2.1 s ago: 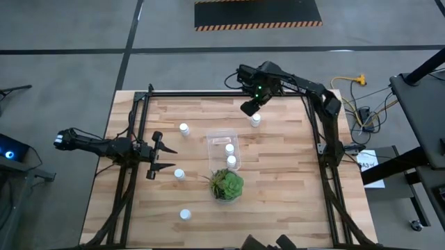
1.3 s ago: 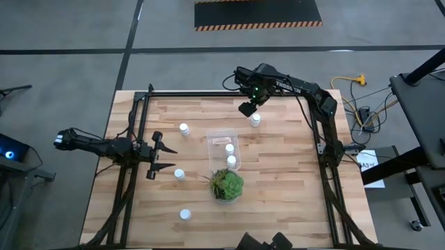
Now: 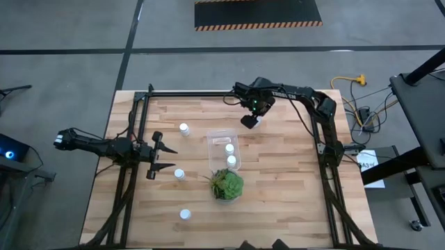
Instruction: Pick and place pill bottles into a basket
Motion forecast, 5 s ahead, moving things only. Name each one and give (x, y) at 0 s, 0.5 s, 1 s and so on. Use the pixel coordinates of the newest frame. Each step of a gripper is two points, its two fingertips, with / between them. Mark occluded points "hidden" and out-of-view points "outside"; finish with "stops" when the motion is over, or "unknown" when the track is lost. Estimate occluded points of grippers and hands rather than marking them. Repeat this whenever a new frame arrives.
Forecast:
robot's right gripper: (253, 124)/(260, 117) (251, 124)/(258, 117) (253, 123)/(257, 118) (254, 122)/(258, 118) (253, 115)/(256, 110) (246, 115)/(249, 110) (245, 123)/(248, 118) (245, 124)/(248, 119) (242, 128)/(243, 122) (234, 131)/(235, 125) (232, 134)/(233, 128)

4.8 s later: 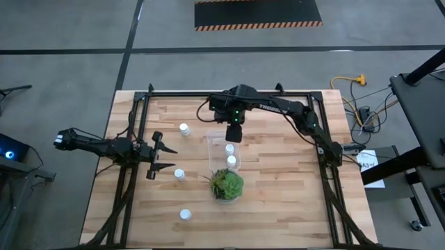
robot's right gripper: (233, 132)/(234, 126) (227, 135)/(228, 129) (228, 138)/(229, 132) (229, 138)/(229, 133) (233, 142)/(234, 136) (232, 142)/(232, 135) (232, 140)/(232, 132) (228, 138)/(229, 129) (229, 143)/(229, 132) (246, 132)/(246, 121) (260, 126)/(260, 115)

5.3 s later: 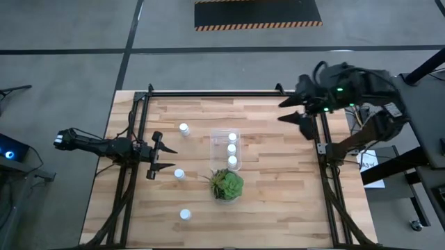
robot's left gripper: (178, 154)/(176, 164) (178, 154)/(176, 164) (178, 154)/(176, 164) (167, 136)/(168, 147) (114, 110)/(107, 119) (104, 91)/(97, 99) (121, 83)/(115, 93) (138, 80)/(133, 91) (159, 96)/(154, 109) (188, 133)/(182, 146) (190, 166)/(183, 178)
robot's right gripper: (278, 119)/(279, 108) (314, 106)/(313, 94) (331, 110)/(329, 99) (339, 110)/(337, 99) (340, 115)/(336, 105) (320, 120)/(318, 110) (304, 128)/(302, 119) (289, 136)/(289, 127) (280, 145)/(281, 136) stops

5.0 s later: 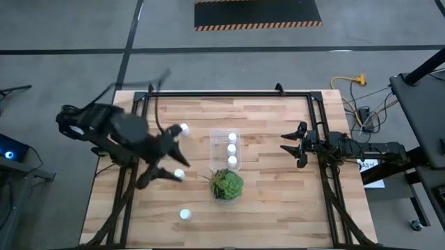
white pill bottle: (186, 215) (186, 215) (186, 215) (186, 215) (186, 215) (186, 215) (186, 215) (186, 215) (186, 215) (185, 213) (187, 194)
robot's left gripper: (190, 166)/(183, 178) (183, 189)/(178, 200) (182, 194)/(180, 205) (187, 200)/(188, 210) (190, 201)/(192, 218) (185, 207)/(185, 227) (184, 208)/(186, 226) (183, 206)/(186, 223) (185, 207)/(188, 221) (186, 210)/(187, 217) (185, 194)/(186, 201)

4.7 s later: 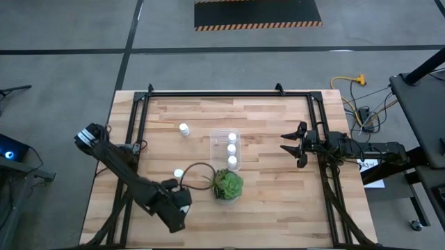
white pill bottle: (184, 209) (189, 183) (196, 159) (209, 148) (220, 155) (218, 160) (216, 161) (215, 163) stops
robot's left gripper: (184, 205)/(186, 212) (185, 182)/(186, 189) (194, 150)/(196, 157) (208, 143)/(209, 150) (219, 147)/(220, 154) (214, 152)/(216, 158) (217, 154)/(218, 160) (217, 154)/(218, 160) (212, 158)/(214, 165) (214, 155)/(216, 164) (210, 147)/(210, 157)

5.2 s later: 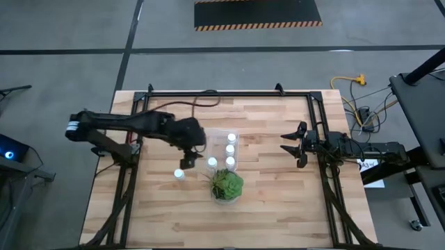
white pill bottle: (179, 174) (179, 174) (179, 174) (179, 174) (179, 174) (179, 174) (179, 174) (180, 175) (181, 175) (185, 167) (189, 158)
robot's left gripper: (202, 143)/(202, 154) (184, 148)/(183, 158) (178, 152)/(177, 166) (175, 160)/(172, 174) (180, 164)/(177, 178) (183, 166)/(180, 180) (184, 168)/(181, 179) (180, 170)/(179, 177) (181, 170)/(180, 177) (184, 165)/(183, 171) (188, 151)/(189, 157)

